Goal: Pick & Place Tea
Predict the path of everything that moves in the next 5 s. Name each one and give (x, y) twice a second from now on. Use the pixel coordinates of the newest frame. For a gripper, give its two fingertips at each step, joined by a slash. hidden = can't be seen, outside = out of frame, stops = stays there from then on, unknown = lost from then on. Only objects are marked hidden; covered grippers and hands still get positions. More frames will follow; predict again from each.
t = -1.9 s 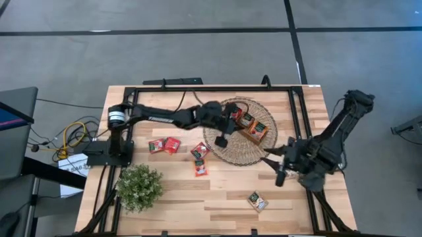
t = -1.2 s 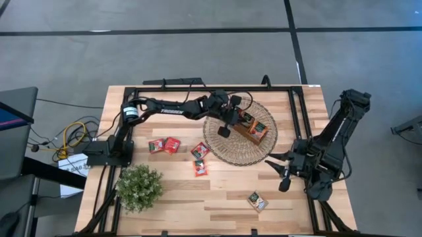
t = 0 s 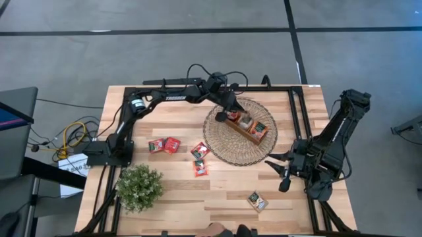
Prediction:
robot's left gripper: (243, 111)/(243, 111) (245, 112)/(245, 112) (245, 112)/(245, 112) (245, 115)/(245, 115) (246, 114)/(245, 115) (247, 99)/(246, 103) (207, 109)/(207, 110) (179, 122)/(179, 122) (180, 133)/(180, 133) (183, 138)/(183, 138) (183, 138)/(183, 138)
robot's right gripper: (266, 160)/(267, 155) (266, 161)/(267, 156) (266, 161)/(267, 156) (266, 161)/(267, 156) (266, 161)/(267, 156) (265, 162)/(267, 156) (260, 164)/(262, 159) (243, 161)/(245, 157) (205, 168)/(205, 164) (198, 166)/(199, 158) (196, 152)/(197, 146)

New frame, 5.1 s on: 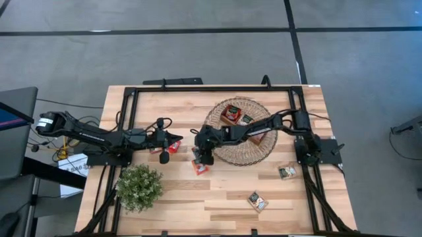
red tea bag: (200, 151) (199, 150) (201, 144) (206, 135) (208, 129) (208, 131) (209, 140) stops
robot's left gripper: (183, 138)/(183, 138) (183, 138)/(183, 138) (183, 138)/(183, 138) (186, 141)/(187, 142) (203, 125)/(206, 131) (206, 133)/(206, 133) (204, 142)/(204, 142) (204, 143)/(204, 143) (203, 140)/(203, 142) (200, 135)/(201, 141) (204, 137)/(205, 144)
robot's right gripper: (196, 151)/(196, 145) (197, 154)/(197, 147) (197, 145)/(197, 145) (204, 132)/(204, 132) (206, 128)/(206, 128) (206, 131)/(207, 131) (210, 146)/(211, 136) (204, 148)/(204, 143) (205, 144)/(205, 144) (209, 140)/(209, 140) (212, 141)/(212, 141)

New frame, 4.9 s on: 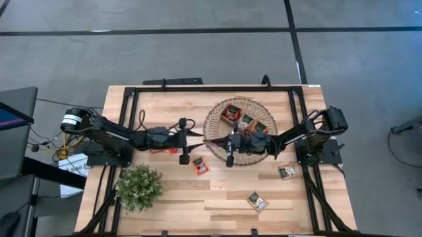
red tea bag: (210, 142) (210, 143) (210, 141) (209, 142) (208, 142) hidden hidden hidden hidden hidden (233, 113)
robot's left gripper: (204, 136)/(205, 143) (205, 142)/(205, 144) (205, 140)/(205, 140) (204, 139)/(204, 139) (204, 140)/(204, 140) (203, 140)/(203, 140) (196, 125)/(198, 130) stops
robot's right gripper: (212, 141)/(212, 141) (212, 141)/(212, 141) (212, 141)/(212, 141) (217, 141)/(219, 135) (206, 146)/(207, 139) (209, 141)/(209, 141) (226, 112)/(226, 112) (231, 114)/(231, 114) (232, 113)/(232, 113) (233, 113)/(237, 107) (234, 116)/(238, 109)

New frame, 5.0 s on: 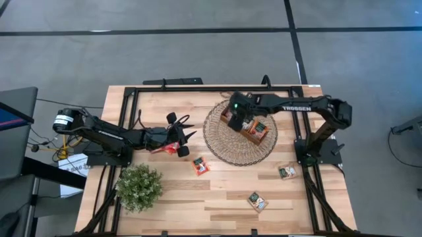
beige tea bag: (257, 201) (257, 201) (257, 201) (257, 201) hidden hidden (241, 184) (227, 158) (225, 154) stops
robot's left gripper: (195, 126)/(197, 131) (194, 127)/(196, 132) (197, 135)/(198, 141) (197, 136)/(198, 141) (197, 136)/(198, 141) (197, 136)/(198, 141) (200, 144)/(200, 150) (212, 148)/(212, 155) (221, 150)/(222, 156) (222, 146)/(223, 153) (221, 149)/(222, 150)
robot's right gripper: (234, 116)/(238, 109) (250, 111)/(255, 105) (260, 155)/(262, 150) (256, 204)/(256, 197) (256, 201)/(253, 192) (252, 196)/(252, 196) (238, 176)/(238, 176) (227, 149)/(227, 149) (227, 148)/(227, 148) (229, 145)/(229, 145) (226, 151)/(226, 150)

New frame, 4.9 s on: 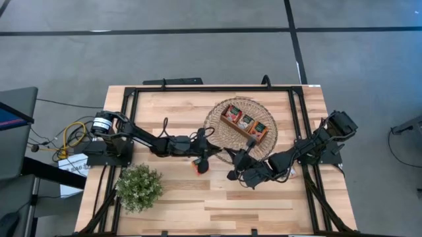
beige tea bag: (225, 152) (225, 154) (225, 155) (225, 155) hidden hidden (245, 119) hidden (247, 122) stops
robot's left gripper: (222, 148)/(222, 150) (220, 154)/(220, 154) (220, 157)/(220, 157) (219, 154)/(219, 157) (215, 146)/(216, 153) (215, 146)/(216, 153) (216, 146)/(216, 153) (216, 146)/(216, 153) (215, 146)/(216, 153) (213, 153)/(213, 160) (189, 146)/(190, 153)
robot's right gripper: (226, 149)/(226, 149) (228, 162)/(231, 152) (225, 161)/(226, 155) (227, 157)/(227, 157) (244, 130)/(244, 130) (250, 120)/(250, 120) (248, 122)/(248, 122) (247, 125)/(247, 125) (245, 127)/(251, 119) (239, 167)/(242, 157) (232, 175)/(235, 167)

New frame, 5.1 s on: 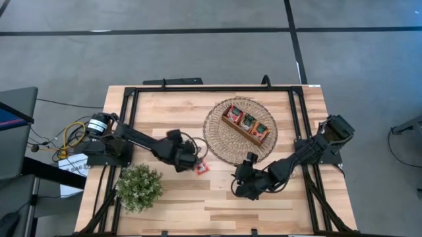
orange tea bag: (200, 166) (200, 166) (200, 166) (202, 167) (201, 168) (205, 171) (206, 171) (209, 168) (212, 169) (212, 168) (209, 166)
robot's left gripper: (182, 142)/(184, 149) (174, 148)/(178, 158) (194, 159)/(197, 167) (195, 163)/(196, 166) (201, 164)/(201, 164) (204, 165)/(204, 165) (206, 168)/(206, 168) (199, 156)/(201, 163) (206, 164)/(207, 172) (208, 166)/(208, 168) (206, 166)/(206, 166)
robot's right gripper: (232, 174)/(235, 166) (233, 173)/(234, 168) (233, 173)/(234, 168) (232, 173)/(234, 168) (226, 173)/(228, 167) (209, 170)/(211, 162) (207, 169)/(207, 167) (213, 163)/(213, 163) (212, 167)/(212, 167) (211, 167)/(211, 166) (214, 167)/(215, 164)

